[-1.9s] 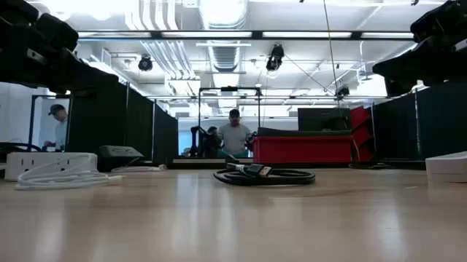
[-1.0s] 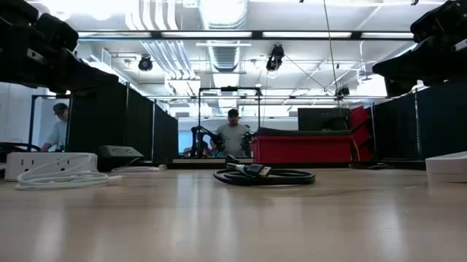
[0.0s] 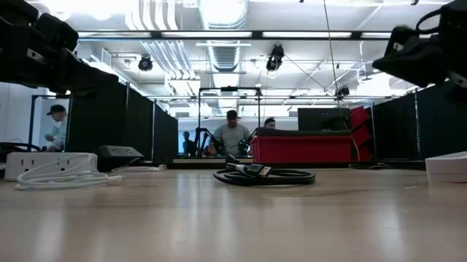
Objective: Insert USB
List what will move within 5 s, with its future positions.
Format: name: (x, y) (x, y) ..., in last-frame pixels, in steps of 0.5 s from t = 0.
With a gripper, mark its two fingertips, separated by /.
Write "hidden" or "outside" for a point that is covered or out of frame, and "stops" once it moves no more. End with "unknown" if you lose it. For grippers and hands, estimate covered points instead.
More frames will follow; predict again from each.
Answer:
right gripper: (372, 65)/(375, 63) (369, 84)/(372, 81) (348, 91)/(348, 86) (316, 93)/(301, 86) (305, 109)/(277, 102) (293, 118)/(274, 113) (281, 128)/(270, 124) (274, 133)/(268, 131) outside outside outside

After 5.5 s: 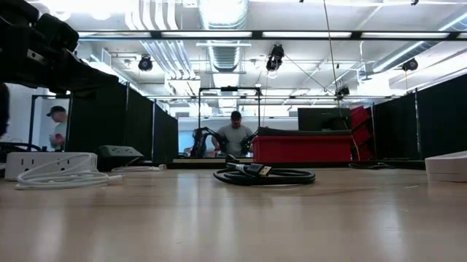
black USB cable: (264, 175) (264, 175) (264, 175) (264, 175) (264, 175) (264, 175) (264, 175) (264, 175) (259, 174) (251, 163) (253, 118)
black USB charger block: hidden hidden (421, 71) (406, 78) (380, 89) (361, 63) (362, 51) (374, 59) (381, 61) (380, 58) (368, 39)
left gripper: (118, 79)/(115, 78) (118, 79)/(115, 78) (118, 79)/(115, 78) (123, 72)/(120, 70) (130, 59)/(128, 57) (165, 57)/(160, 51) (209, 93)/(214, 90) (239, 151)/(253, 147) (250, 176)/(260, 168) (250, 163)/(256, 155) (256, 88)/(256, 80)
right gripper: outside outside (407, 76)/(405, 66) (399, 85)/(391, 77) (385, 101)/(367, 94) (366, 76)/(348, 70) (365, 64)/(348, 57) (377, 72)/(360, 66) (384, 74)/(365, 68) (383, 71)/(365, 65) (370, 50)/(357, 46)

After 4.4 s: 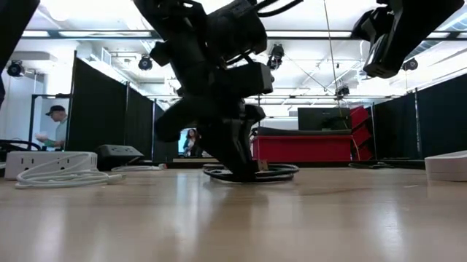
black USB cable: (251, 172) (253, 127) (250, 112) (241, 137) (229, 139) (205, 140) (182, 142) (170, 145) (192, 140) (205, 139) (202, 142)
black USB charger block: (382, 62) (370, 43) (350, 26) (324, 18) (318, 32) (326, 62) (334, 93) (299, 96) (256, 70) (252, 63) (247, 58)
left gripper: (249, 178)/(256, 170) (255, 103)/(256, 95) (258, 73)/(255, 64) (256, 105)/(255, 96) (247, 112)/(249, 103) (224, 109)/(225, 101) (201, 106)/(202, 99) (192, 112)/(193, 105) (207, 106)/(209, 99) (221, 88)/(220, 82) (225, 83)/(223, 77)
right gripper: (385, 75)/(367, 69) (372, 54)/(358, 50) (353, 36)/(342, 33) (328, 28)/(317, 25) (322, 42)/(310, 39) (331, 71)/(319, 69) (340, 100)/(328, 99) (299, 103)/(290, 98) (250, 76)/(246, 67) (245, 69)/(242, 60) (240, 64)/(236, 55)

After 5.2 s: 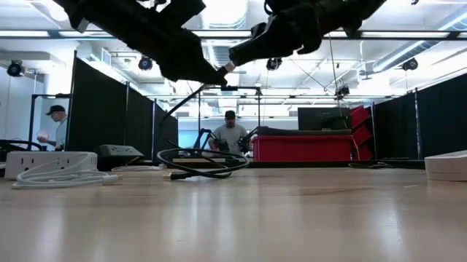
black USB cable: (200, 143) (200, 143) (204, 145) (197, 144) (190, 144) (188, 146) (188, 146) (188, 146) (189, 146) (187, 148) (145, 141)
black USB charger block: (244, 54) (245, 62) (246, 63) (246, 71) (247, 80) (248, 87) (249, 84) (250, 82) (254, 83) (206, 131) (145, 166)
left gripper: (225, 84)/(224, 78) (227, 83)/(225, 76) (231, 86)/(229, 80) (231, 89)/(230, 83) (231, 90)/(231, 84) (233, 84)/(232, 80) (231, 87)/(231, 83) (230, 90)/(230, 85) (228, 91)/(229, 87) (222, 97)/(224, 93) (182, 85)/(187, 81)
right gripper: (238, 60)/(233, 52) (240, 68)/(234, 60) (241, 69)/(235, 61) (240, 78)/(235, 69) (239, 86)/(236, 77) (240, 92)/(238, 84) (241, 90)/(238, 81) (242, 88)/(239, 79) (246, 79)/(242, 74) (249, 80)/(245, 77) (234, 102)/(230, 100)

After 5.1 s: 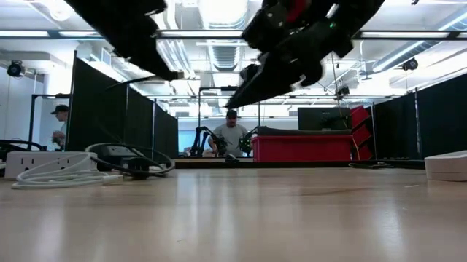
black USB cable: (131, 138) (102, 154) (125, 164) (158, 162) (140, 160) (164, 160) (195, 164) (212, 168) (209, 173) (210, 172) (202, 171)
black USB charger block: (136, 167) (135, 167) (155, 162) (163, 166) (156, 166) (175, 166) (226, 167) (254, 168) (246, 168) (245, 168) (234, 167)
left gripper: (170, 80)/(175, 76) (126, 139)/(132, 135) (155, 175)/(162, 171) (174, 128)/(180, 125) (165, 143)/(171, 140) (192, 136)/(198, 133) (210, 142)/(215, 137) (218, 152)/(222, 146) (221, 169)/(225, 164) (232, 167)/(236, 162) (228, 167)/(231, 162)
right gripper: (229, 108)/(225, 106) (201, 122)/(197, 118) (218, 96)/(215, 92) (270, 99)/(262, 99) (289, 113)/(275, 118) (292, 117)/(277, 121) (295, 122)/(280, 124) (297, 133)/(281, 130) (289, 159)/(275, 154) (282, 166)/(272, 162) (265, 132)/(254, 127)

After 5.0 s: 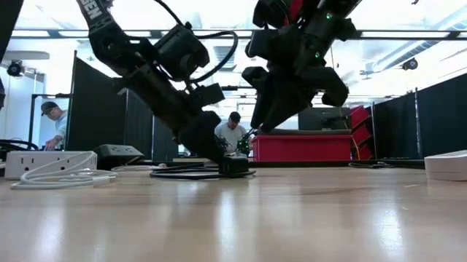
black USB cable: (202, 171) (220, 168) (219, 170) (215, 171) (219, 172) (221, 172) (222, 172) (221, 172) (218, 151) (215, 134) (215, 139)
black USB charger block: (234, 167) (245, 168) (244, 168) (243, 168) (249, 168) (250, 168) (250, 167) (251, 159) (261, 99) (269, 48) (269, 36)
left gripper: (228, 167)/(231, 162) (248, 156)/(251, 150) (237, 162)/(242, 157) (236, 169)/(240, 164) (240, 172)/(244, 167) (240, 172)/(244, 168) (240, 173)/(244, 168) (238, 175)/(243, 170) (230, 101)/(232, 95) (226, 45)/(224, 37) (235, 61)/(234, 53)
right gripper: (265, 132)/(254, 127) (268, 131)/(254, 128) (256, 139)/(243, 133) (253, 160)/(240, 154) (259, 158)/(244, 154) (257, 167)/(244, 162) (255, 172)/(244, 167) (255, 164)/(244, 158) (265, 105)/(255, 96) (273, 56)/(263, 44) (272, 43)/(263, 32)

